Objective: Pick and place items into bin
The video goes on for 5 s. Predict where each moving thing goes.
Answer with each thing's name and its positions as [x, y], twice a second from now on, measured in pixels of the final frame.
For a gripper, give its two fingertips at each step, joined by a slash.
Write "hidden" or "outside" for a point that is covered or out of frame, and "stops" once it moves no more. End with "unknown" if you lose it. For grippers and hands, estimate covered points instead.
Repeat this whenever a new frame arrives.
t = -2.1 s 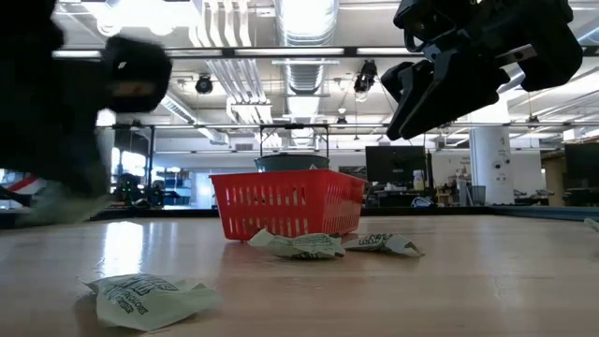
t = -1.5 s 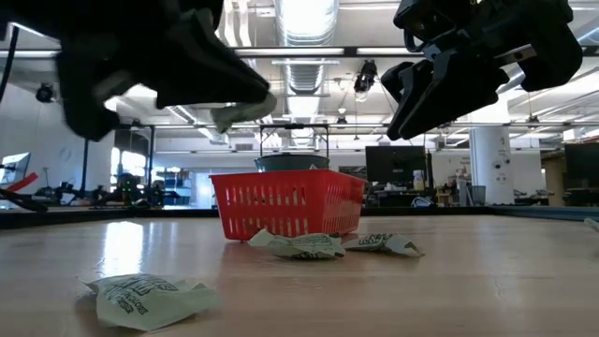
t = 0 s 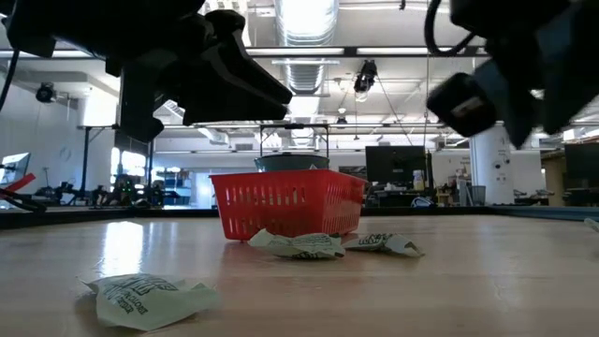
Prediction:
white printed packet: hidden hidden hidden hidden hidden [466, 166] [364, 138] [327, 143] hidden hidden hidden
robot's left gripper: [287, 101]/[283, 114] [285, 107]/[280, 120] [284, 108]/[279, 121] [282, 112]/[277, 125] [282, 112]/[277, 125] [282, 113]/[276, 126] [280, 117]/[274, 131] [275, 122]/[268, 136] [271, 122]/[263, 137] [249, 120]/[231, 133] [233, 131]/[208, 134]
robot's right gripper: [541, 132]/[517, 141] outside outside outside outside [422, 142]/[422, 142] [327, 120]/[326, 120] [309, 137]/[309, 137] [306, 143]/[303, 140] [335, 135]/[328, 131] [354, 140]/[345, 137]

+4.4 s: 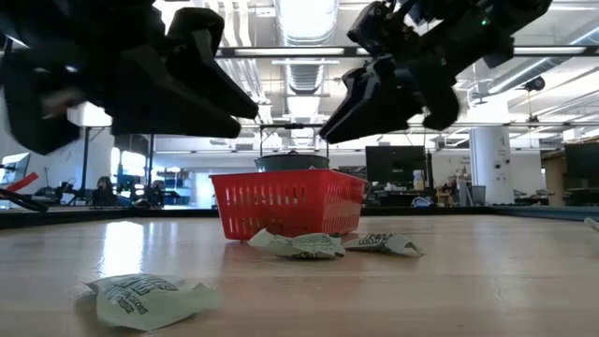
white printed packet: [150, 301] [150, 301] [150, 301] [156, 301] [162, 299] [189, 224] [262, 124] hidden hidden hidden hidden
robot's left gripper: [255, 117]/[241, 132] [230, 130]/[204, 135] [214, 203]/[181, 213] [162, 286]/[92, 304] [159, 290]/[137, 297] [184, 237]/[182, 237] [254, 116]/[254, 116] [262, 133]/[263, 138] [257, 123]/[256, 136] [254, 121]/[252, 134] [251, 126]/[249, 140]
robot's right gripper: [328, 138]/[322, 134] [352, 138]/[343, 135] [362, 149]/[352, 146] [367, 155]/[358, 152] [372, 159]/[363, 157] [381, 168]/[372, 165] [389, 157]/[382, 156] [395, 162]/[388, 161] [460, 186]/[453, 187] outside/[588, 206] [590, 216]/[578, 214]

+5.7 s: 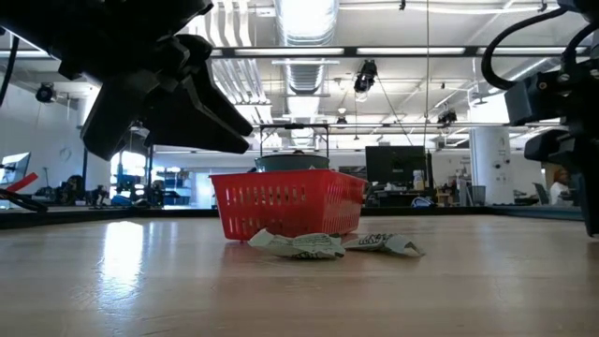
white printed packet: hidden hidden hidden [346, 124] [334, 134] [314, 150] [310, 164] [308, 174] stops
robot's left gripper: [248, 132]/[245, 146] [248, 132]/[244, 147] [247, 132]/[244, 147] [247, 132]/[244, 147] [244, 137]/[241, 152] [244, 137]/[241, 152] [245, 136]/[241, 151] [229, 127]/[220, 144] [38, 119]/outside outside outside
robot's right gripper: outside outside [453, 158]/[453, 158] [350, 107]/[350, 107] [326, 109]/[326, 109] [303, 137]/[303, 137] [304, 144]/[304, 143] [315, 121]/[310, 119] [369, 91]/[359, 93] [388, 91]/[377, 93] [388, 91]/[378, 93]

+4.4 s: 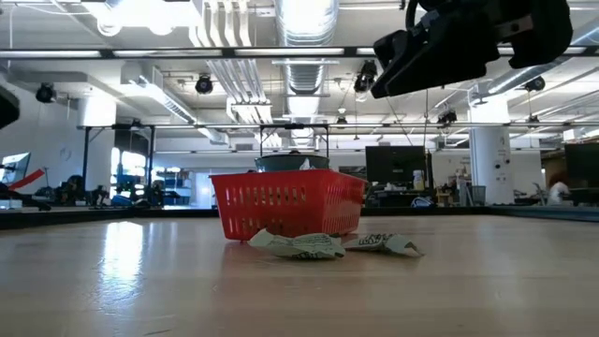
white printed packet: hidden hidden hidden hidden hidden [217, 108] [278, 148] [296, 174] stops
robot's left gripper: outside outside outside outside outside [240, 103]/[240, 103] [279, 142]/[279, 142] [281, 140]/[277, 146] [274, 141]/[268, 150] [267, 117]/[260, 124] [257, 83]/[246, 87]
robot's right gripper: [388, 91]/[377, 93] [388, 91]/[378, 93] [388, 94]/[380, 95] [389, 96]/[381, 98] [389, 96]/[381, 98] [389, 97]/[381, 98] [395, 106]/[386, 107] [394, 106]/[387, 107] [450, 160]/[429, 164] [416, 219]/[400, 216] [418, 243]/[397, 239]

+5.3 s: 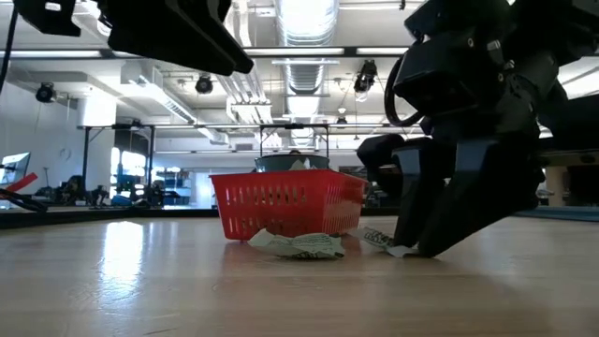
white printed packet: [383, 242] [400, 242] [356, 105] [317, 120] hidden hidden hidden hidden hidden hidden hidden
white printed packet: [297, 245] [297, 245] [297, 245] [297, 245] [297, 245] [297, 245] [297, 245] [297, 245] [301, 240] [290, 237] [248, 244]
robot's left gripper: [248, 69]/[234, 71] [245, 52]/[229, 52] [244, 54]/[228, 54] [243, 56]/[227, 57] [243, 58]/[225, 58] [270, 146]/[233, 163] [278, 206]/[252, 218] [267, 216]/[239, 227] [260, 251]/[230, 265] [256, 268]/[239, 275] [217, 254]/[211, 255]
robot's right gripper: [424, 258]/[406, 254] [426, 248]/[426, 248] [387, 103]/[387, 103] [312, 129]/[312, 129] [318, 119]/[310, 114] [363, 115]/[350, 114] [386, 115]/[372, 116] [387, 117]/[373, 118] [387, 117]/[373, 118] [393, 126]/[379, 126] [396, 129]/[382, 130]

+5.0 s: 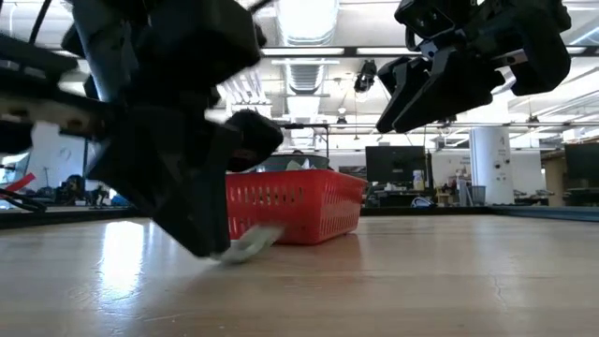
white printed packet: [248, 244] [245, 248] [245, 248] [243, 235] [291, 123] [289, 153] hidden hidden hidden hidden hidden
robot's left gripper: [217, 254]/[211, 255] [238, 238]/[223, 241] [261, 261]/[226, 278] [242, 249]/[240, 249] [292, 133]/[291, 134] [290, 143]/[288, 146] [274, 122]/[264, 140] [86, 163]/[34, 164] outside outside outside
robot's right gripper: [396, 129]/[382, 130] [397, 131]/[383, 131] [398, 133]/[384, 133] [400, 137]/[387, 137] [401, 138]/[387, 138] [401, 138]/[387, 138] [404, 142]/[390, 142] [406, 145]/[392, 145] stops

